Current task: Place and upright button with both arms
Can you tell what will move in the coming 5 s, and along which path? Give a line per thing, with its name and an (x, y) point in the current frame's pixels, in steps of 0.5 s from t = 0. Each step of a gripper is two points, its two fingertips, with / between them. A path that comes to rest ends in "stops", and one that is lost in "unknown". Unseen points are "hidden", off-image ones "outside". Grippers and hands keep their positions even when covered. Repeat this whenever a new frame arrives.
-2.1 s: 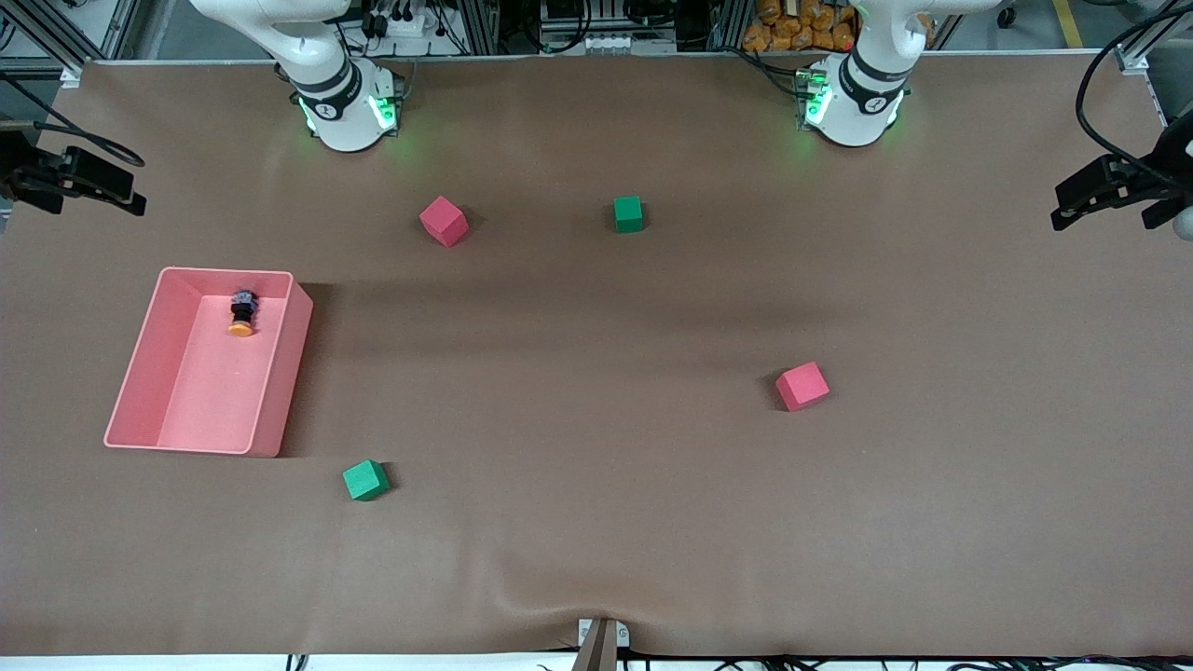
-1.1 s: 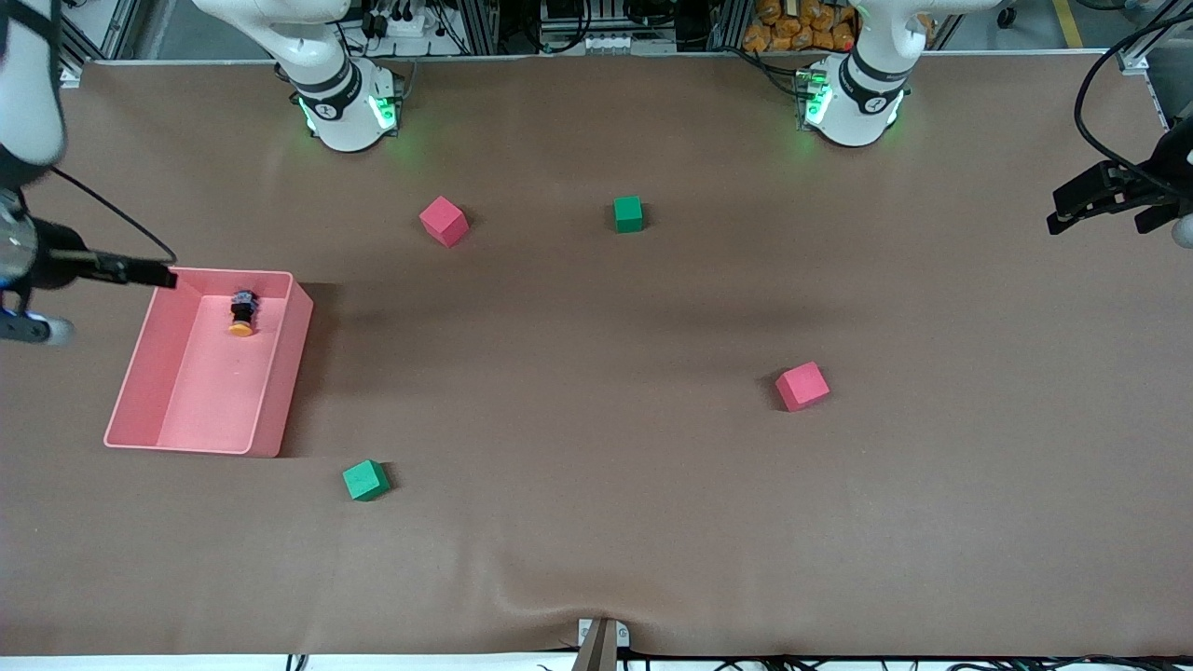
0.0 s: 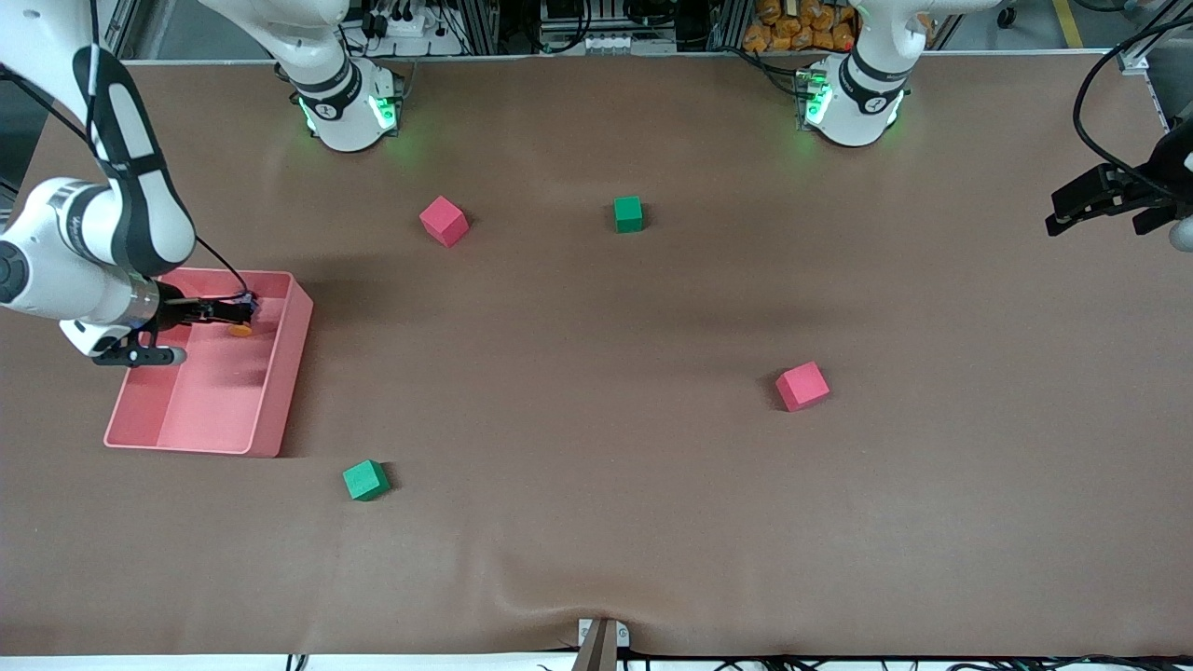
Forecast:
black push button with orange cap: (242, 313) (242, 313) (242, 313) (242, 313) (241, 315) (224, 321) (210, 331) (233, 343) (395, 366) (532, 376) (554, 372)
robot's right gripper: (191, 320)/(238, 319) (208, 316)/(252, 315) (215, 305)/(257, 306) (228, 303)/(263, 303) (240, 305)/(258, 305) (224, 317)/(243, 317) (188, 317)/(209, 316) (225, 336)/(248, 330) (399, 357)/(421, 350) (523, 369)/(543, 364) (578, 343)/(599, 340)

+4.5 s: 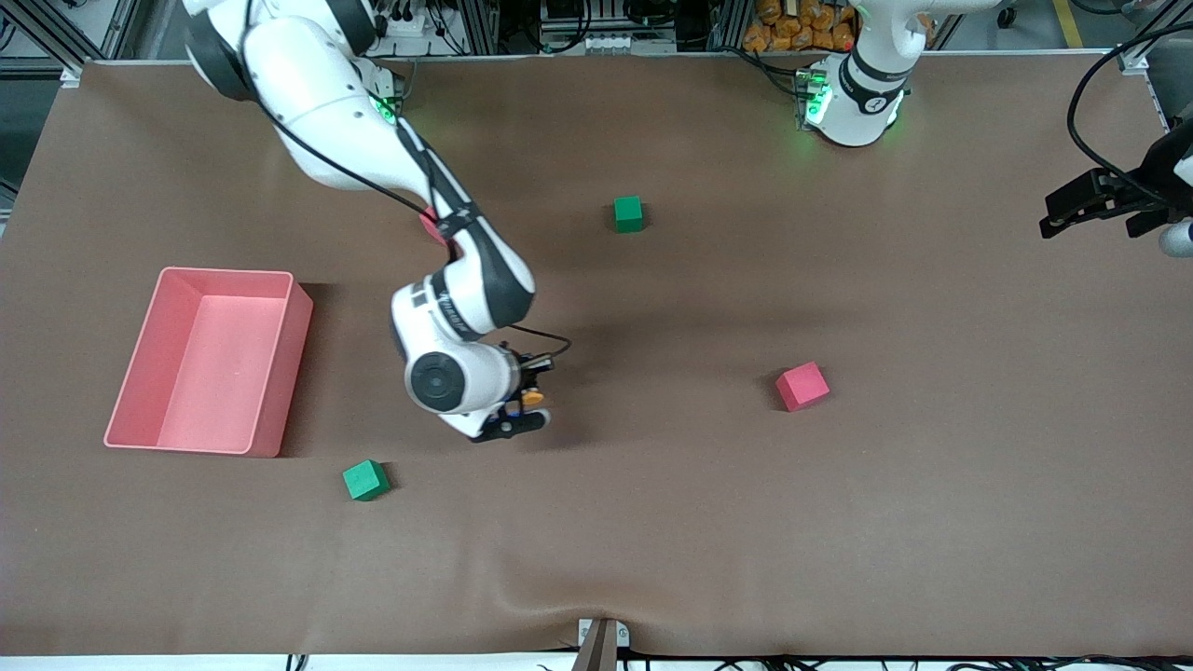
black push button with orange cap: (531, 376) (553, 372) (576, 367) (590, 365) stops
robot's left gripper: (1046, 232)/(1127, 229) (1042, 233)/(1123, 231) (1037, 236)/(1117, 234) (1036, 236)/(1116, 235) (1031, 237)/(1111, 236) (1013, 238)/(1092, 239) (1008, 239)/(1088, 240) (1007, 239)/(1087, 241) (1007, 239)/(1087, 240) (989, 238)/(1068, 239) (917, 253)/(986, 257)
robot's right gripper: (520, 370)/(540, 365) (577, 344)/(598, 341) (576, 351)/(596, 350) (580, 351)/(600, 351) (584, 356)/(605, 356) (587, 360)/(607, 360) (587, 359)/(607, 359) (587, 356)/(608, 356) (574, 354)/(620, 354) (565, 347)/(615, 347) (447, 381)/(504, 384)

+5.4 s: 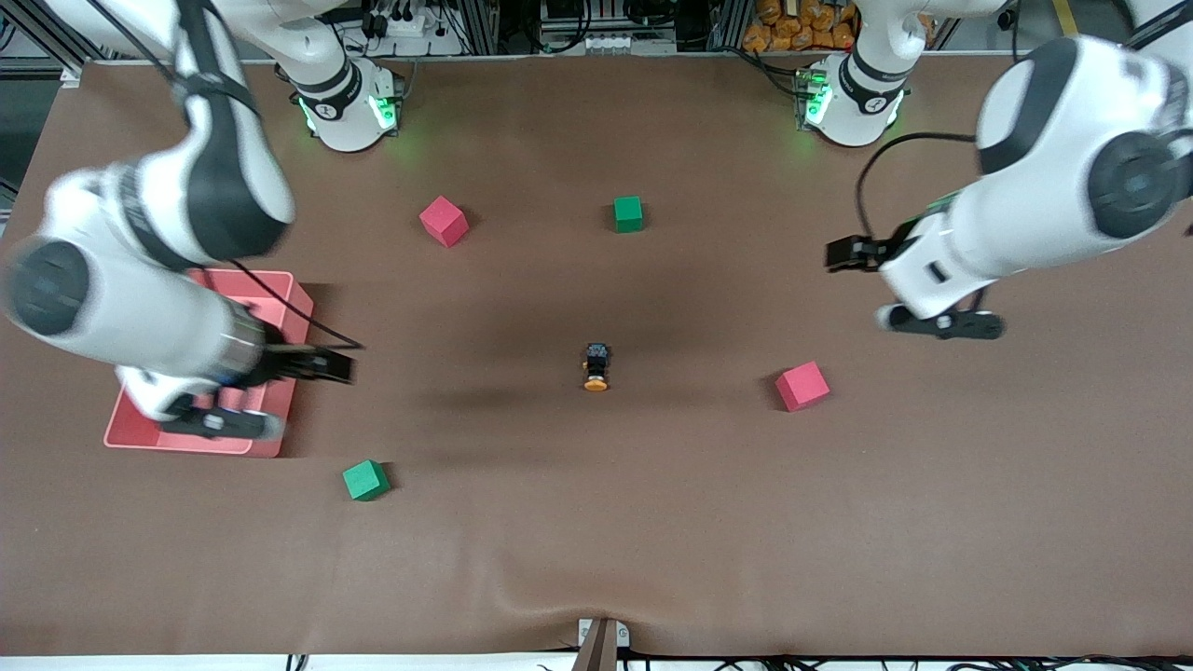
robot's left gripper: (834, 267)/(900, 273) (709, 283)/(771, 284) (648, 320)/(705, 319) (603, 337)/(656, 336) (589, 350)/(639, 350) (571, 357)/(620, 355) (574, 364)/(619, 362) (574, 361)/(617, 359) stops
robot's right gripper: (289, 374)/(351, 377) (113, 300)/(179, 299) (63, 251)/(132, 248) (52, 235)/(126, 240) (57, 238)/(131, 243) (63, 240)/(136, 245) (70, 240)/(141, 246) stops

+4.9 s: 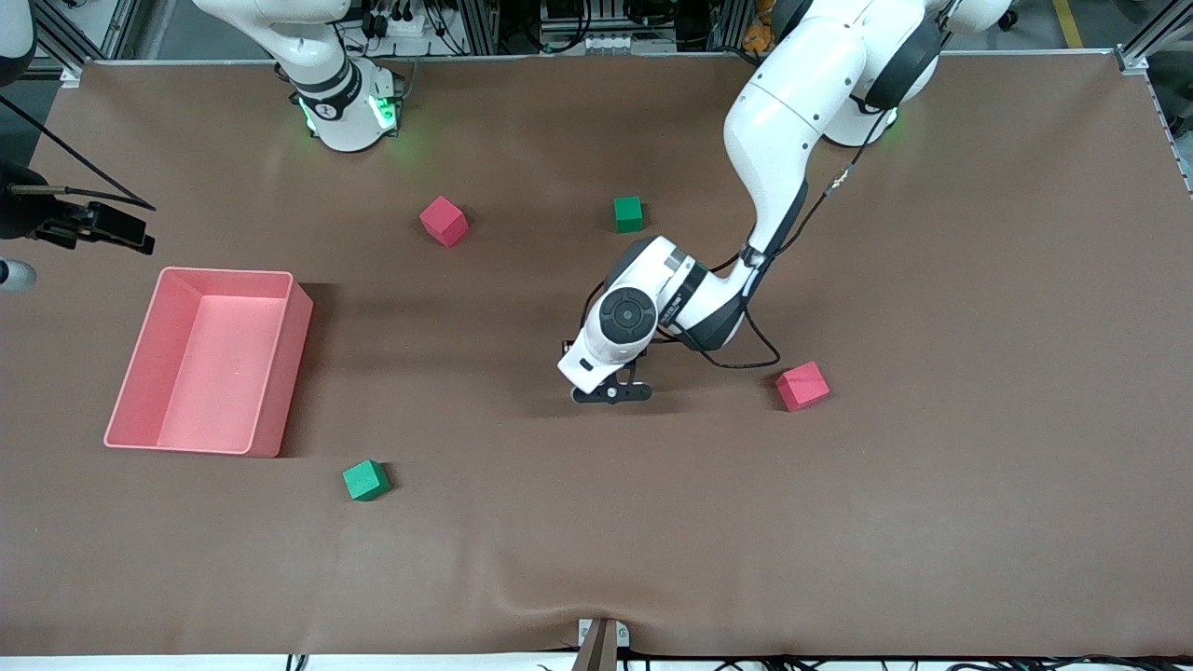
black push button with orange cap: hidden hidden hidden (607, 383) (599, 375) (602, 366) (610, 358) stops
robot's left gripper: (582, 358)/(612, 357) (586, 358)/(607, 357) (583, 364)/(605, 364) (596, 374)/(619, 369) (583, 369)/(604, 361) (570, 351)/(591, 343) (596, 361)/(616, 351) stops

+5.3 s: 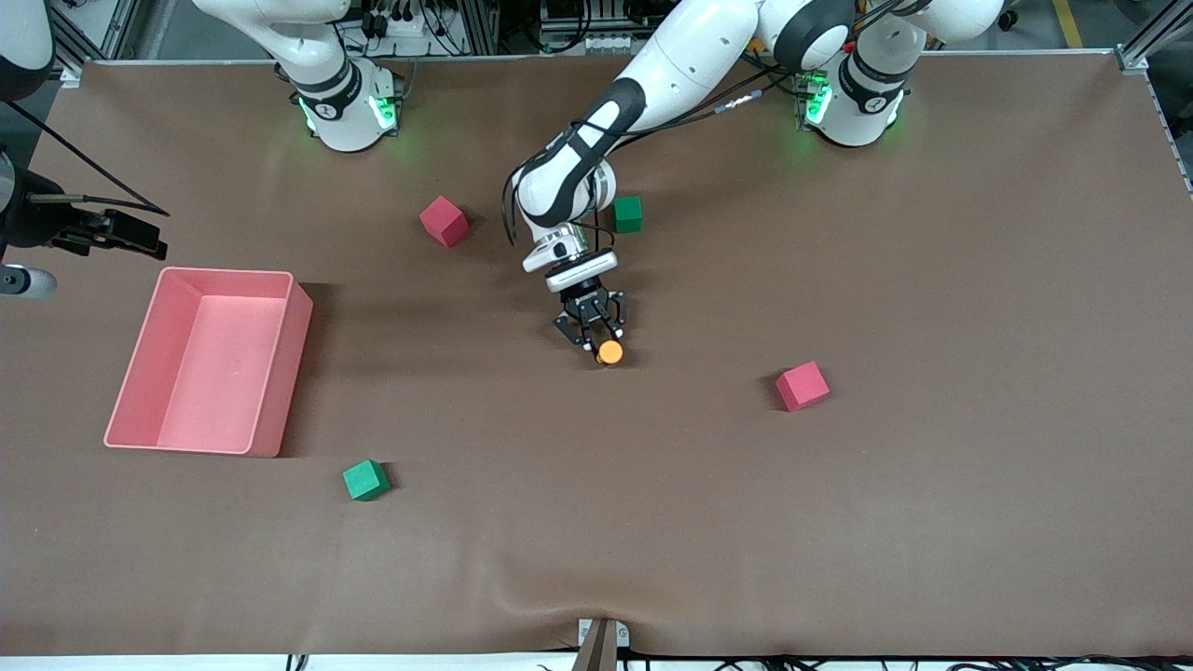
robot's left gripper: (600, 361)/(619, 353) (596, 362)/(622, 350) (584, 361)/(626, 342) (582, 353)/(626, 332) (572, 323)/(614, 301) (595, 325)/(644, 294) (676, 374)/(728, 338) (733, 406)/(789, 372) (834, 412)/(897, 382) (933, 337)/(1007, 319) (1025, 245)/(1104, 235)
robot's right gripper: (91, 248)/(162, 252) (91, 248)/(162, 252) (91, 248)/(162, 252) (89, 253)/(159, 257) (82, 257)/(154, 260) (73, 255)/(146, 259) (73, 251)/(145, 256) (68, 249)/(139, 254) stops

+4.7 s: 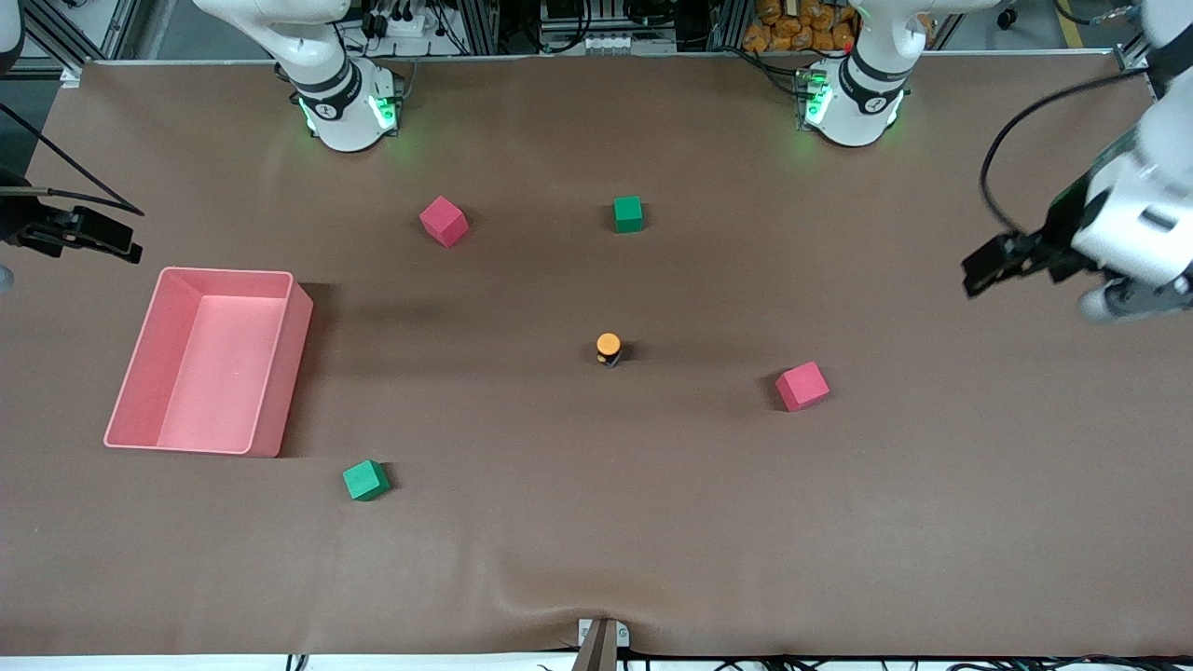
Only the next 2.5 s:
robot's left gripper: (969, 292)/(1047, 277) (1052, 227)/(1131, 218) (1071, 204)/(1152, 195) (1068, 223)/(1150, 217) stops

